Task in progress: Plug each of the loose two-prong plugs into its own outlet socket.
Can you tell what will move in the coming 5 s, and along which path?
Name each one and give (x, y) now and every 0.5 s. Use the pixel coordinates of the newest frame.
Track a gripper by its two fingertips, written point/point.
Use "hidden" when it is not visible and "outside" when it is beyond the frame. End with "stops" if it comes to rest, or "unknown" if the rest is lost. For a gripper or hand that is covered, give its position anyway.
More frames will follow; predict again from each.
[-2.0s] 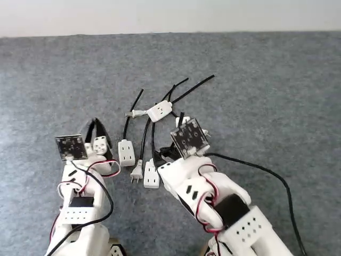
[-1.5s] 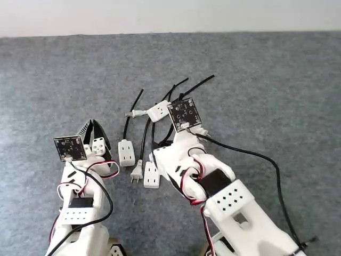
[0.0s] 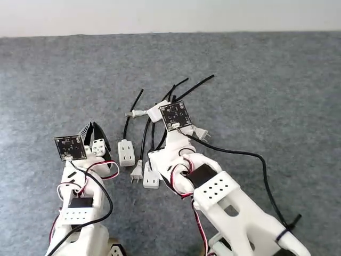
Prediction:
white two-prong plug with black cord: (153, 165) (156, 176) (165, 177) (181, 167) (197, 157) stops
white outlet socket with black cord: (151, 175) (155, 199) (155, 199) (155, 199) (155, 199) (155, 199) (157, 198) (161, 196) (164, 194) stops
left gripper: (91, 122)/(94, 122) (91, 122)/(94, 122) (93, 129)/(97, 129) (112, 153)/(116, 153) (131, 177)/(135, 177) (142, 181)/(150, 183) (149, 184)/(161, 185) (153, 182)/(165, 182) (155, 180)/(168, 180) stops
right gripper: (150, 157)/(159, 156) (151, 170)/(160, 167) (160, 169)/(169, 167) (178, 159)/(186, 158) (195, 149)/(204, 149) stops

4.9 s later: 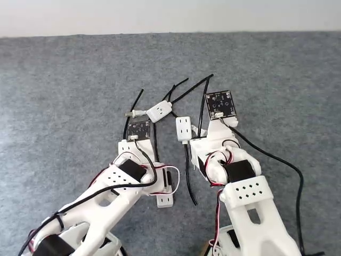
white two-prong plug with black cord: (198, 158) (199, 158) (204, 158) (210, 158) (220, 158) (220, 158) (220, 158) (225, 163) (230, 171) (240, 174) (240, 174)
white outlet socket with black cord: (165, 194) (163, 194) (163, 191) (162, 183) (162, 160) (164, 157) stops
left gripper: (156, 180)/(168, 179) (156, 181)/(169, 181) (156, 178)/(170, 178) (156, 171)/(170, 171) (155, 151)/(170, 151) (156, 148)/(176, 147) (154, 151)/(192, 147) (142, 157)/(183, 152) (110, 172)/(153, 163) (82, 175)/(124, 159) (82, 175)/(124, 159)
right gripper: (195, 150)/(204, 150) (196, 150)/(204, 150) (201, 150)/(210, 150) (208, 150)/(217, 150) (217, 149)/(226, 150) (217, 149)/(226, 150) (218, 150)/(227, 151) (223, 154)/(231, 155) (227, 162)/(235, 162) (236, 164)/(245, 164) (236, 164)/(245, 163)

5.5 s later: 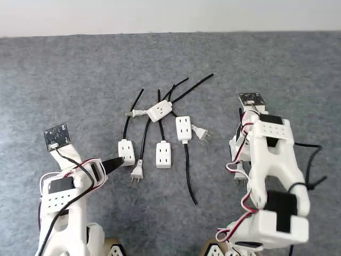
white two-prong plug with black cord: (240, 174) (240, 174) (241, 174) (242, 174) (229, 170) (189, 168) (174, 175) (169, 186) (162, 188) (161, 185) (163, 182)
white outlet socket with black cord: (126, 153) (126, 153) (126, 153) (126, 153) (126, 153) (126, 153) (126, 150) (129, 147) (134, 145) stops
left gripper: (82, 175)/(124, 159) (82, 176)/(124, 160) (82, 177)/(124, 161) (82, 177)/(124, 161) (82, 177)/(124, 161) (82, 173)/(123, 156) (92, 166)/(120, 156) (109, 148)/(126, 144) (120, 131)/(136, 130) (122, 131)/(138, 131) (120, 141)/(136, 143)
right gripper: (235, 164)/(245, 163) (235, 164)/(246, 161) (236, 164)/(247, 162) (238, 165)/(247, 164) (223, 161)/(232, 158) (182, 161)/(190, 157) (166, 170)/(174, 165) (161, 181)/(167, 175) (154, 183)/(160, 177) (152, 180)/(158, 174) (155, 178)/(161, 171)

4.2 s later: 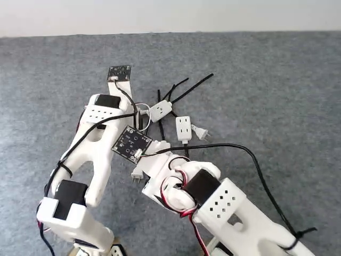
white two-prong plug with black cord: (160, 186) (162, 183) (166, 177) (170, 166) (168, 151) (168, 145) (167, 144) (165, 144) (164, 146) stops
left gripper: (123, 125)/(139, 125) (121, 136)/(137, 137) (109, 146)/(124, 145) (89, 152)/(104, 146) (84, 149)/(98, 143) stops
right gripper: (151, 182)/(157, 175) (153, 179)/(160, 173) (158, 173)/(164, 167) (162, 161)/(170, 156) (162, 148)/(170, 144) (162, 143)/(170, 139) (162, 142)/(170, 138) (160, 143)/(169, 139) (159, 144)/(167, 140) (158, 146)/(167, 141) (157, 147)/(166, 142)

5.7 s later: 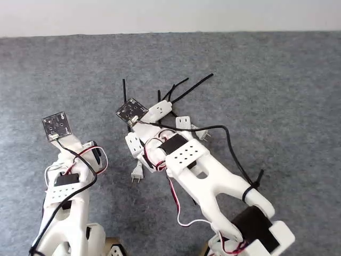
white two-prong plug with black cord: (161, 148) (166, 145) (172, 143) (173, 144) (173, 144) (173, 144) (178, 143) (183, 143) (237, 136) (288, 131) hidden
white outlet socket with black cord: (161, 156) (167, 154) (175, 152) (175, 153) (175, 153) (175, 152) (180, 152) (185, 151) (242, 146) (292, 142) hidden
white outlet socket with black cord: (160, 111) (160, 111) (160, 111) (160, 112) (160, 112) (160, 112) (160, 112) (161, 113) (171, 113) (176, 110) (176, 110)
left gripper: (84, 150)/(96, 143) (84, 150)/(96, 143) (83, 148)/(95, 140) (81, 144)/(93, 137) (81, 145)/(104, 132) (78, 145)/(109, 127) stops
right gripper: (156, 148)/(164, 142) (162, 144)/(172, 138) (210, 139)/(224, 136) (232, 144)/(248, 140) (174, 153)/(197, 135) (161, 151)/(186, 129) (169, 148)/(187, 134) (177, 146)/(189, 139) (231, 137)/(243, 135) (281, 130)/(294, 132) outside

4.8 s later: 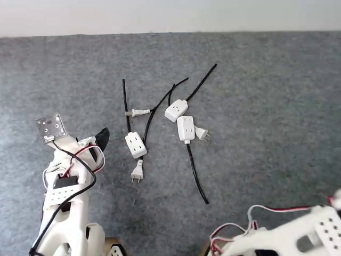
white outlet socket with black cord: (186, 129) (186, 129) (186, 129) (186, 129) (186, 128) (186, 128) (187, 125) (185, 119) (183, 115) (181, 112) (180, 109)
white outlet socket with black cord: (176, 110) (176, 110) (176, 110) (176, 110) (176, 110) (176, 110) (176, 109) (173, 105) (171, 103) (169, 102) (168, 101)
white two-prong plug with black cord: (200, 133) (200, 133) (200, 133) (200, 133) (200, 133) (200, 133) (200, 129) (198, 122) (198, 119) stops
left gripper: (77, 145)/(107, 127) (77, 145)/(107, 127) (94, 147)/(127, 132) (111, 148)/(147, 136) (131, 148)/(170, 139) (165, 141)/(200, 138) (176, 132)/(208, 131) (174, 128)/(199, 125) (172, 125)/(196, 121) (170, 124)/(198, 116) (168, 123)/(199, 113)
right gripper: outside outside outside outside (306, 141)/(317, 149) (288, 144)/(299, 150) (280, 146)/(292, 151) (280, 146)/(292, 152) (279, 146)/(291, 152) (278, 146)/(289, 151) (277, 146)/(288, 150)

